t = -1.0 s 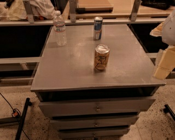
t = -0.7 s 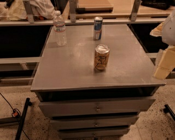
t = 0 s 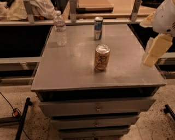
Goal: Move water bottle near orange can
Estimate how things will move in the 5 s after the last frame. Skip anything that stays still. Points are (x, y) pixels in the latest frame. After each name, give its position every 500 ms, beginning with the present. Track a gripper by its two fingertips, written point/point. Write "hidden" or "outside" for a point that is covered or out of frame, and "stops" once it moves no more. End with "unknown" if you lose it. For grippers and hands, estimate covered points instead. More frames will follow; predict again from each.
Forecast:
robot gripper with yellow fingers: (144, 66)/(140, 24) (121, 50)/(119, 12) (103, 42)/(108, 6) (93, 38)/(102, 4) (87, 36)/(98, 5) (82, 33)/(94, 5) (73, 31)/(85, 7) (62, 31)/(74, 9) (55, 32)/(68, 10) (52, 31)/(63, 12) (51, 27)/(56, 18)

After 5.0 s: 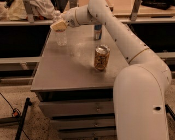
clear plastic water bottle: (60, 30) (61, 30) (63, 30) (69, 33) (75, 35) (80, 37) (83, 39) (87, 39) (89, 38) (90, 39) (91, 40)
robot gripper with yellow fingers: (51, 27)/(56, 18) (53, 27)/(57, 19) (56, 27)/(60, 20) (62, 30)/(66, 21) (68, 32)/(72, 23) (74, 34)/(78, 24) (78, 36)/(82, 26) (82, 36)/(86, 25) (83, 36)/(88, 25) (85, 37)/(89, 25) (86, 39)/(90, 27)

